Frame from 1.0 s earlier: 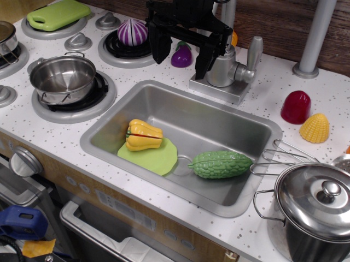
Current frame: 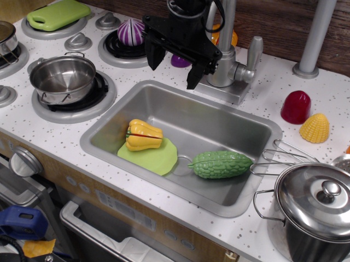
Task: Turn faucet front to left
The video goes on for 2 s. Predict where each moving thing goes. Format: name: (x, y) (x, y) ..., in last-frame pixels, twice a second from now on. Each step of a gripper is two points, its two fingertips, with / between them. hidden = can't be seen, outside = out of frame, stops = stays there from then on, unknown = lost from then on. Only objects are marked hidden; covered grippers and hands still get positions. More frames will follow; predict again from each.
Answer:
silver faucet spout: (219, 37) (218, 37) (217, 36) (212, 33) (210, 32)
black robot gripper: (153, 70)/(190, 89) (161, 53)/(197, 74) (171, 40)/(206, 62) (160, 36)/(181, 48) (153, 34)/(167, 39)

